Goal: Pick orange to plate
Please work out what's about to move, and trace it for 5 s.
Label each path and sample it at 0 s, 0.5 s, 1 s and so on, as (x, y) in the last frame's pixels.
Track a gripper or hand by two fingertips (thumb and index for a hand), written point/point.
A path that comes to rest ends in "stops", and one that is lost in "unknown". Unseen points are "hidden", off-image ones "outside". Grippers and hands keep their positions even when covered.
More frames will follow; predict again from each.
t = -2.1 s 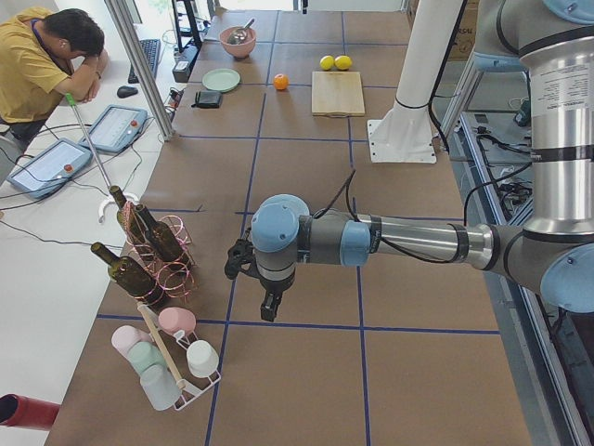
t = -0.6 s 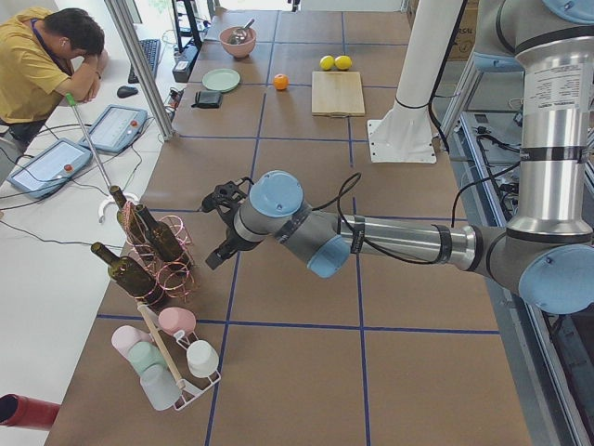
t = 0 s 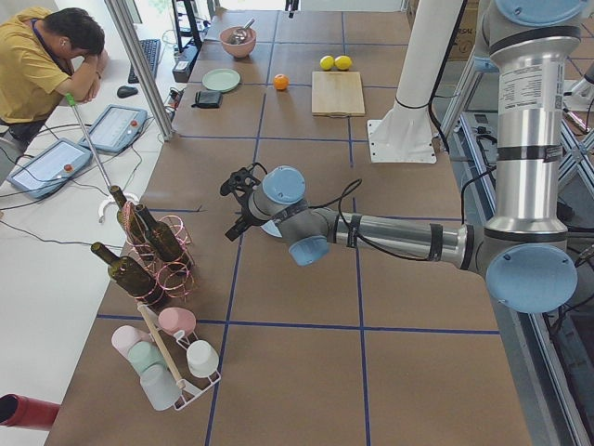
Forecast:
light blue plate: (282, 216) (282, 216) (282, 216) (282, 216) (282, 216) (282, 216) (286, 199) (285, 178) (281, 159) (277, 140) (277, 136)
robot's left gripper: (238, 233)/(257, 213) (261, 242)/(270, 220) (273, 245)/(279, 225) (276, 245)/(281, 227) (276, 244)/(280, 230) (278, 236)/(278, 236) (282, 213)/(282, 213) (267, 174)/(267, 174) (264, 148)/(264, 147) (272, 149)/(272, 148) (270, 154)/(272, 146)

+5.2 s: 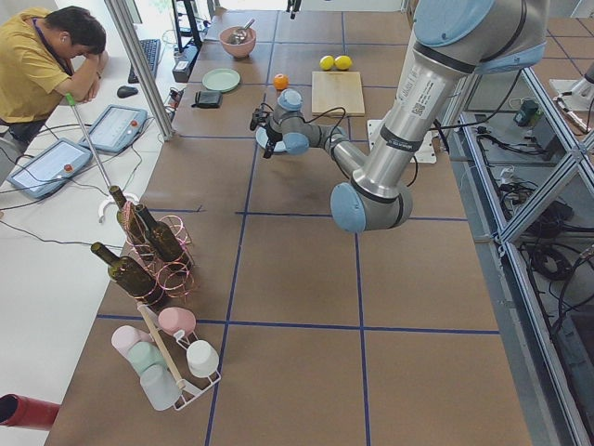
orange: (280, 82) (280, 82) (280, 82) (280, 82) (280, 82) (280, 82) (280, 82) (280, 82) (280, 82) (277, 86) (274, 97)
robot's left gripper: (266, 156)/(269, 146) (248, 163)/(257, 145) (222, 210)/(238, 192) (233, 299)/(253, 271) (258, 334)/(270, 298) stops
robot's right gripper: (292, 22)/(288, 15) (289, 23)/(285, 17) (287, 22)/(283, 17) (284, 26)/(279, 21) (283, 43)/(278, 37) (278, 69)/(275, 60) (276, 84)/(273, 74) (279, 90)/(275, 79) (280, 90)/(276, 80) (277, 92)/(274, 83) (270, 107)/(269, 97)

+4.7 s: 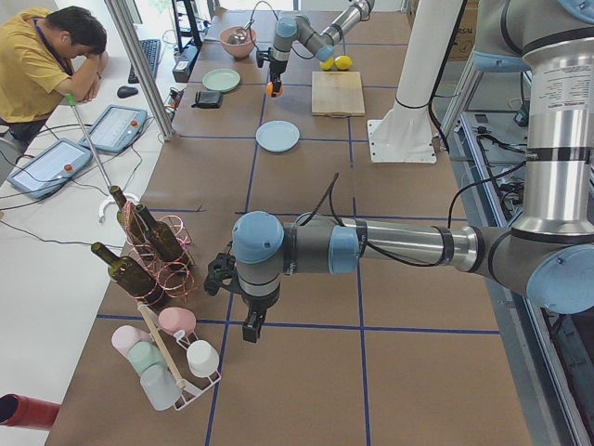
orange: (274, 89) (275, 105) (276, 121) (278, 133) stops
hand on the left: (86, 55)/(92, 50) (84, 53)/(91, 46) (82, 51)/(89, 42) (80, 49)/(87, 39) (79, 49)/(83, 41) (78, 49)/(78, 42) stops
robot's right gripper: (273, 97)/(271, 88) (267, 122)/(267, 111) (271, 139)/(272, 127) (274, 142)/(275, 128) (268, 133)/(268, 119) (262, 90)/(258, 78) (264, 36)/(256, 26) (280, 9)/(273, 0) (299, 9)/(294, 1) stops

